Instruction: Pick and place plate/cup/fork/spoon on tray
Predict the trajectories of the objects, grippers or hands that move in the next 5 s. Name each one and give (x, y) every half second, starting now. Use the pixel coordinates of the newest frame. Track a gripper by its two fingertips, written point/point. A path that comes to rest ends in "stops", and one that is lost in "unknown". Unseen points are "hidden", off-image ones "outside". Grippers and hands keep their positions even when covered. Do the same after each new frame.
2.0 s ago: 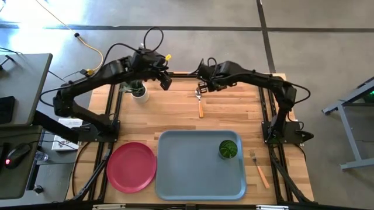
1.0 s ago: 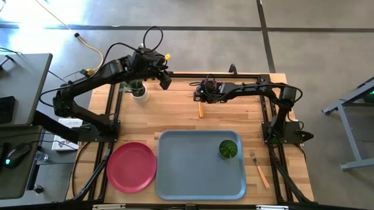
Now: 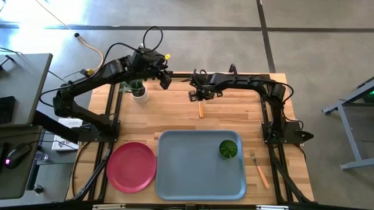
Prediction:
robot's left gripper: (168, 67)/(172, 72) (167, 66)/(172, 71) (167, 66)/(172, 71) (167, 66)/(172, 71) (167, 66)/(172, 71) (166, 68)/(171, 73) (162, 71)/(167, 76) (166, 75)/(172, 80) (172, 83)/(178, 87) (181, 90)/(186, 93) (187, 95)/(192, 99)
robot's right gripper: (200, 98)/(204, 98) (202, 98)/(205, 98) (202, 103)/(206, 102) (198, 105)/(202, 104) (195, 106)/(198, 106) (194, 97)/(198, 97) (202, 78)/(206, 77) (209, 56)/(213, 54) (218, 55)/(222, 53) stops

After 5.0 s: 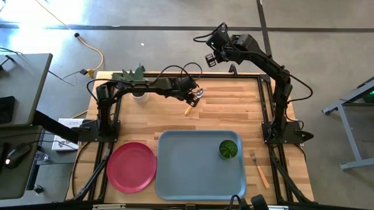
spoon with orange handle: (194, 102) (194, 102) (194, 102) (194, 102) (193, 103) (191, 104) (187, 107) (181, 114) (175, 123) (171, 135) (168, 146)
robot's left gripper: (187, 95)/(192, 99) (188, 103)/(193, 107) (188, 104)/(193, 108) (187, 104)/(191, 107) (188, 106)/(189, 107) (187, 108)/(188, 109) (183, 111)/(184, 112) (178, 117)/(180, 118) (171, 129)/(173, 129) (169, 144)/(171, 144) (165, 155)/(167, 155)
robot's right gripper: (220, 54)/(224, 52) (220, 54)/(224, 52) (220, 55)/(224, 53) (219, 55)/(223, 54) (219, 55)/(223, 54) (219, 55)/(223, 53) (218, 55)/(222, 52) (218, 55)/(222, 53) (217, 56)/(220, 54) (215, 60)/(219, 58) (211, 67)/(215, 65)

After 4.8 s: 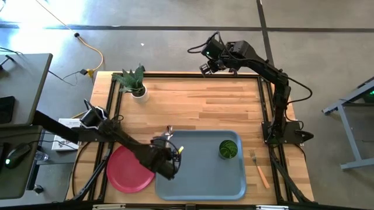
spoon with orange handle: (168, 142) (167, 152) (167, 159) stops
robot's left gripper: (167, 151)/(169, 151) (165, 161)/(167, 161) (167, 167)/(168, 167) (166, 168)/(168, 168) (165, 168)/(169, 169) (164, 169)/(169, 169) (164, 168)/(169, 168) (163, 167)/(168, 167) (164, 165)/(169, 165) (161, 152)/(166, 153) (151, 133)/(156, 135)
robot's right gripper: (213, 64)/(217, 62) (210, 70)/(214, 67) (211, 71)/(214, 69) (211, 71)/(214, 69) stops

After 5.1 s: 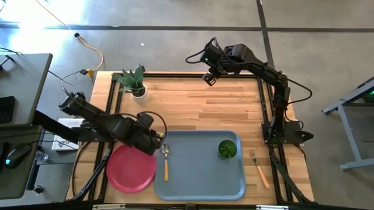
robot's left gripper: (149, 130)/(154, 133) (142, 124)/(146, 128) (143, 124)/(143, 129) (128, 118)/(128, 124) (123, 125)/(123, 130) (127, 130)/(127, 135) (131, 134)/(130, 139) (133, 137)/(133, 142) (136, 140)/(136, 144) (138, 141)/(137, 145) (137, 143)/(137, 144)
robot's right gripper: (215, 70)/(218, 67) (214, 72)/(217, 69) (209, 82)/(212, 79) (204, 95)/(207, 93) (203, 100)/(206, 97) stops

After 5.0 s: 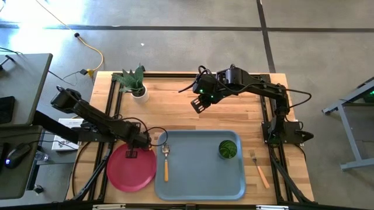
pink plate: (131, 167) (132, 167) (133, 168) (138, 166) (150, 161) (169, 149) (182, 148) (186, 150) (190, 152) (194, 154) (196, 157)
robot's left gripper: (137, 143)/(137, 144) (137, 143)/(137, 144) (135, 143)/(135, 143) (135, 141)/(135, 141) (141, 139)/(141, 139) (154, 131)/(154, 131) (168, 128)/(168, 128) (177, 131)/(177, 131) (178, 134)/(178, 134) (178, 136)/(178, 136) (180, 141)/(180, 141)
robot's right gripper: (202, 101)/(206, 99) (202, 101)/(206, 99) (202, 101)/(206, 99) (202, 103)/(206, 100) (202, 103)/(206, 100) (205, 94)/(208, 92) (210, 84)/(214, 81) (213, 79)/(216, 76) stops

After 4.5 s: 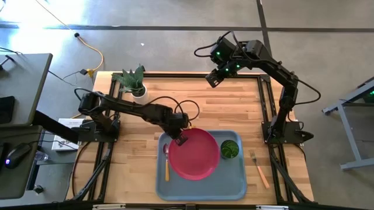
pink plate: (194, 154) (196, 157) (198, 161) (200, 164) stops
robot's left gripper: (178, 136)/(178, 136) (180, 141)/(180, 141) (182, 144)/(182, 144) (183, 147)/(183, 147) (183, 150)/(183, 150) (183, 150)/(184, 151) (183, 150)/(185, 152) (182, 149)/(184, 151) (182, 148)/(184, 150) (180, 139)/(181, 141) (170, 127)/(171, 129)
robot's right gripper: (213, 78)/(217, 76) (213, 78)/(217, 76) (213, 78)/(216, 75) (213, 78)/(216, 75) (213, 78)/(216, 75) (213, 78)/(216, 75) (213, 78)/(216, 75) (213, 78)/(217, 75) (213, 78)/(216, 76) (211, 83)/(214, 81) (207, 105)/(209, 102)

